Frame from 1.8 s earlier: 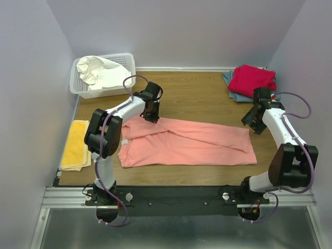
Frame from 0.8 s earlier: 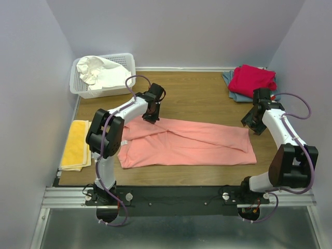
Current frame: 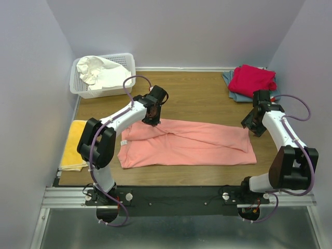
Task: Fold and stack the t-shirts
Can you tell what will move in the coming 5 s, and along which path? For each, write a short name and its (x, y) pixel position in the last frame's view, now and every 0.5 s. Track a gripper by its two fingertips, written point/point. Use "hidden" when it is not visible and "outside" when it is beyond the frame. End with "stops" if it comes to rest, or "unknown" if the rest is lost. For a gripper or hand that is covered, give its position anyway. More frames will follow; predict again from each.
salmon pink t-shirt: (185, 143) (185, 143) (186, 144) (186, 145) (186, 145) (187, 143) (191, 135) (195, 126) (196, 125) (193, 126) (190, 128)
robot's left gripper: (154, 125)/(154, 125) (154, 127)/(154, 127) (157, 142)/(157, 142) (152, 146)/(158, 147) (144, 140)/(150, 140) (139, 142)/(145, 141) (140, 131)/(145, 129) (152, 105)/(156, 103) (166, 89)/(169, 88) (166, 70)/(170, 67) (162, 64)/(167, 62)
robot's right gripper: (246, 128)/(254, 135) (247, 127)/(255, 134) (246, 128)/(255, 134) (246, 126)/(255, 132) (239, 130)/(248, 135) (233, 140)/(241, 146) (233, 146)/(242, 151) (234, 146)/(243, 151) (234, 147)/(244, 151) (218, 153)/(228, 156) (198, 161)/(207, 161)

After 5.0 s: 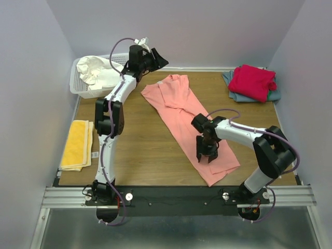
salmon pink t-shirt: (190, 128) (190, 128) (190, 128) (189, 126) (181, 119) (178, 116) stops
robot's left gripper: (162, 64)/(167, 62) (175, 88)/(181, 88) (169, 107)/(175, 106) (165, 105)/(171, 104) (154, 94)/(160, 92) (161, 80)/(166, 78) (159, 87)/(164, 86) (160, 105)/(164, 105) (161, 117)/(166, 117) (162, 120)/(166, 120) (165, 122)/(169, 122)
robot's right gripper: (199, 161)/(208, 161) (198, 156)/(207, 156) (201, 141)/(212, 141) (203, 140)/(214, 141) (203, 137)/(214, 138) (199, 142)/(207, 141) (187, 153)/(193, 151) (191, 155)/(193, 155) (193, 156)/(193, 156) (197, 155)/(197, 155) (205, 158)/(205, 158)

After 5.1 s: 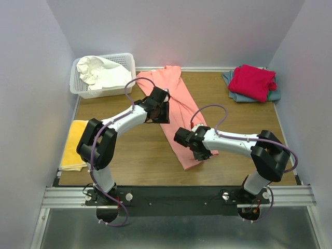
salmon pink t-shirt: (178, 116) (178, 116) (178, 116) (178, 116) (178, 116) (176, 118) (172, 124) (168, 130) (168, 130) (168, 130) (174, 126)
robot's left gripper: (166, 123)/(169, 123) (172, 140)/(180, 142) (180, 155)/(190, 157) (180, 169)/(190, 168) (182, 167)/(188, 166) (183, 167)/(183, 167) (166, 179)/(166, 179) (156, 186)/(156, 186) (156, 186)/(156, 186) (157, 185)/(157, 185) (159, 180)/(159, 180)
robot's right gripper: (205, 158)/(205, 158) (208, 147)/(218, 148) (211, 137)/(222, 139) (209, 140)/(220, 142) (211, 141)/(221, 143) (210, 140)/(220, 142) (209, 139)/(219, 141) (199, 124)/(208, 126) (176, 102)/(182, 103) (170, 99)/(176, 99) (181, 94)/(187, 95)

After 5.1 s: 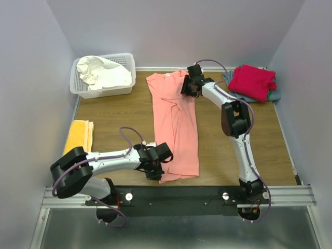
salmon pink t-shirt: (175, 125) (178, 122) (178, 121) (178, 121) (178, 121) (178, 121) (178, 121) (177, 123) (178, 124) (178, 116) (178, 110)
robot's left gripper: (159, 179)/(159, 179) (166, 171)/(166, 171) (163, 168)/(163, 168) (163, 166)/(163, 166) (159, 168)/(159, 168) (159, 171)/(159, 171) (159, 173)/(159, 173) (157, 175)/(157, 175) (158, 175)/(158, 175) (163, 156)/(163, 156) (160, 133)/(160, 133)
robot's right gripper: (182, 94)/(187, 95) (181, 91)/(191, 94) (196, 89)/(207, 92) (205, 143)/(209, 143) (199, 163)/(209, 163) (192, 169)/(199, 169) (195, 172)/(199, 172) (199, 174)/(199, 174) (201, 176)/(201, 176) (197, 154)/(197, 154) (202, 134)/(202, 134)

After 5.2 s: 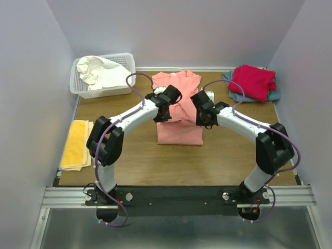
robot's left gripper: (161, 121)/(161, 121) (158, 108)/(158, 108) (153, 97)/(156, 97) (148, 100)/(151, 100) (158, 108)/(160, 108) (162, 104)/(164, 104) (156, 93)/(157, 93) (148, 110)/(152, 110) (150, 131)/(154, 131) (154, 128)/(157, 128) (155, 131)/(159, 131)
robot's right gripper: (202, 123)/(202, 123) (199, 108)/(199, 108) (196, 100)/(203, 100) (198, 97)/(205, 98) (190, 107)/(197, 107) (186, 105)/(191, 106) (188, 94)/(194, 95) (195, 108)/(210, 109) (197, 131)/(208, 132) (195, 131)/(204, 132) (194, 129)/(201, 131)

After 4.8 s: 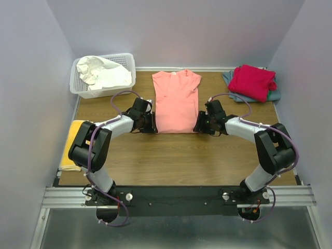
salmon pink t-shirt: (177, 101) (177, 101) (178, 107) (180, 118) (181, 123) (182, 122) (182, 116) (181, 109) (181, 102) (184, 98) (184, 98)
robot's left gripper: (154, 132)/(158, 131) (158, 130)/(159, 130) (157, 136)/(157, 136) (161, 146)/(161, 146) (158, 149)/(158, 149) (159, 131)/(159, 131) (155, 112)/(155, 112) (159, 99)/(159, 99) (159, 86)/(159, 86) (153, 85)/(164, 85) (154, 76)/(167, 77)
robot's right gripper: (194, 130)/(202, 131) (197, 130)/(197, 130) (198, 137)/(198, 137) (201, 148)/(201, 148) (207, 148)/(207, 148) (208, 130)/(208, 130) (201, 112)/(201, 112) (201, 101)/(201, 101) (199, 90)/(199, 90) (199, 90)/(206, 91) (203, 81)/(211, 83)

